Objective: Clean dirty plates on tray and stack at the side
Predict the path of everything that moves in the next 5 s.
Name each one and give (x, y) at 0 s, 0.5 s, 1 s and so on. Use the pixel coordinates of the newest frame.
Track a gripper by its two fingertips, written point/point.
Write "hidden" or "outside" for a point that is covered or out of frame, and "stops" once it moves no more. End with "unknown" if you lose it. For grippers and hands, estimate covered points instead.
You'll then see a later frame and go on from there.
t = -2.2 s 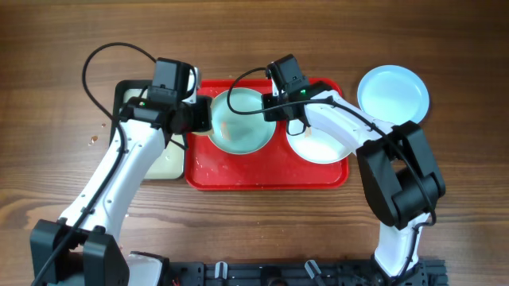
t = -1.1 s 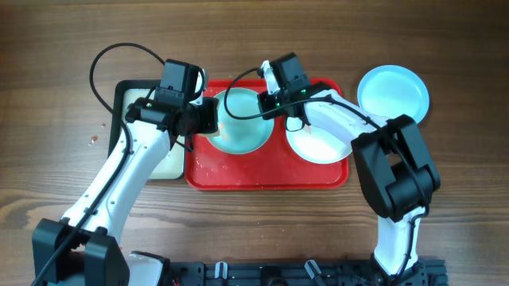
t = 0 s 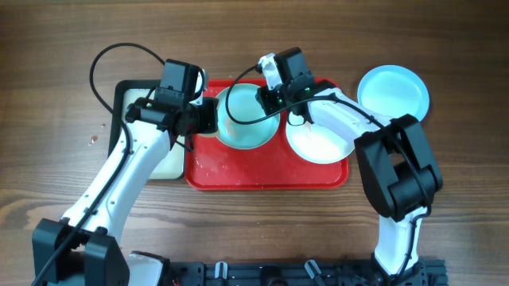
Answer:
mint green plate: (247, 116) (247, 116) (247, 110) (248, 112) (248, 112) (248, 112) (250, 112) (253, 112) stops
yellow-green sponge: (211, 122) (211, 122) (212, 122) (221, 115) (224, 120) (228, 124) (231, 125) (234, 123) (238, 122) stops
robot's left gripper: (209, 117)/(209, 117) (209, 118)/(209, 118) (210, 117)/(210, 117) (219, 109)/(219, 109) (225, 115)/(225, 115) (228, 120)/(228, 120) (232, 123)/(232, 123) (236, 122)/(236, 122) stops
robot's right gripper: (257, 98)/(265, 93) (270, 95)/(271, 95) (278, 96)/(280, 96) (276, 99)/(285, 98) (277, 98)/(283, 98) (280, 98)/(280, 98) (280, 98)/(280, 98) (278, 106)/(278, 106) (265, 101)/(275, 99) (280, 99)/(285, 98) (281, 99)/(282, 99)

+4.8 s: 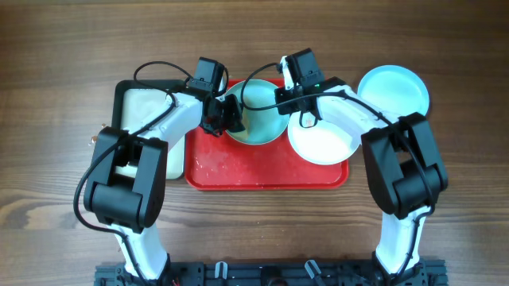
mint green plate: (256, 111) (255, 111) (249, 113) (243, 115) (241, 116) (242, 115) (241, 116) (240, 116) (241, 110) (246, 89) (226, 83)
yellow-green sponge: (238, 122) (240, 121) (233, 120) (226, 119) (230, 118) (240, 117) (247, 105) (173, 124) (144, 144) (147, 143) (148, 142)
robot's left gripper: (239, 122)/(239, 122) (242, 120)/(242, 120) (245, 99)/(245, 99) (222, 108)/(222, 108) (222, 122)/(222, 122) (240, 118)/(240, 118) (246, 103)/(246, 103) (154, 126)/(154, 126) (137, 142)/(137, 142) (143, 137)/(143, 137) (143, 137)/(143, 137)
robot's right gripper: (282, 99)/(282, 99) (281, 100)/(281, 100) (268, 105)/(269, 105) (268, 105)/(268, 105) (268, 105)/(268, 105) (270, 104)/(271, 104) (270, 105)/(270, 105) (266, 105)/(274, 104) (271, 104)/(271, 104) (285, 68)/(285, 68) (256, 70)/(257, 70)

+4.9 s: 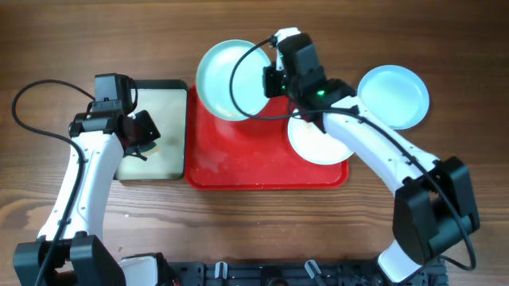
mint green plate: (235, 80) (191, 95) (176, 77) (170, 79) (155, 74) (154, 73) (195, 76) (236, 79) (292, 85) (348, 90) (392, 95)
robot's right gripper: (267, 68)/(267, 68) (224, 81)/(225, 81) (213, 61)/(213, 61) (199, 63)/(199, 63) (176, 60)/(176, 59) (176, 59)/(176, 59) (219, 69)/(219, 69) (273, 61)/(274, 61) (373, 77)/(373, 77) (434, 93)/(434, 93) (431, 102)/(434, 105)

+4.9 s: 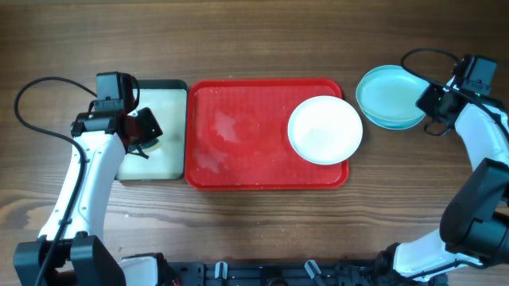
white plate: (324, 130) (324, 130) (324, 130) (317, 130) (298, 126) (261, 126) (258, 127) (261, 126) stops
yellow-green sponge: (151, 138) (151, 138) (151, 137) (151, 137) (151, 137) (153, 137) (153, 137) (153, 136) (153, 135) (153, 135) (189, 118)
robot's left gripper: (145, 133)/(146, 133) (145, 133)/(146, 133) (146, 132)/(146, 131) (146, 132)/(146, 131) (146, 132)/(146, 131) (148, 131)/(148, 131) (148, 131)/(148, 131) (148, 131)/(148, 131) (148, 128)/(148, 128) (148, 128)/(148, 128) (186, 115)/(186, 115)
robot's right gripper: (431, 103)/(431, 104) (408, 100)/(430, 115) (367, 121)/(381, 126) (354, 132)/(359, 133) (332, 129)/(332, 129) (294, 130)/(294, 130) (292, 130)/(292, 130) (296, 130)/(296, 130) (296, 132)/(298, 133) (279, 122)/(308, 121) (277, 117)/(310, 113)

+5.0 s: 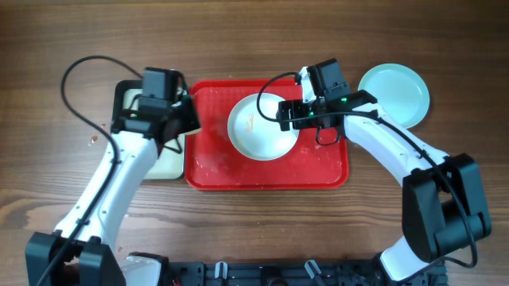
yellow-green sponge: (189, 118) (232, 100) (244, 102) (248, 107) (248, 109) (247, 111) (246, 114) (244, 115) (242, 116) stops
robot's left gripper: (186, 115)/(186, 115) (237, 98)/(237, 98) (241, 103)/(242, 103) (249, 108)/(249, 108) (249, 108)/(249, 108) (248, 112)/(248, 112) (244, 111)/(244, 111) (242, 112)/(242, 112) (237, 111)/(237, 111) stops
robot's right gripper: (277, 117)/(310, 113) (289, 115)/(302, 114) (293, 121)/(301, 121) (295, 125)/(301, 125) (298, 127)/(299, 127) (296, 127)/(300, 128) (296, 127)/(296, 127) (291, 128)/(294, 129) stops

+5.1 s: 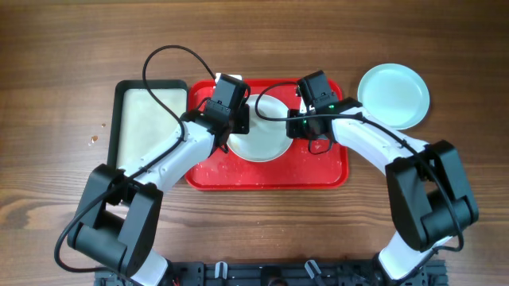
yellow-green sponge: (241, 118) (241, 118) (241, 120) (242, 127) (245, 125) (247, 106) (247, 104) (244, 122) (245, 127) (249, 129) (257, 130)
robot's left gripper: (236, 114)/(236, 114) (236, 114)/(236, 114) (235, 116)/(235, 116) (239, 124)/(239, 124) (254, 126)/(255, 126) (260, 112)/(260, 112) (245, 107)/(245, 107) (242, 119)/(242, 119) (244, 121)/(244, 121) (252, 125)/(252, 125) (265, 130)/(265, 130)

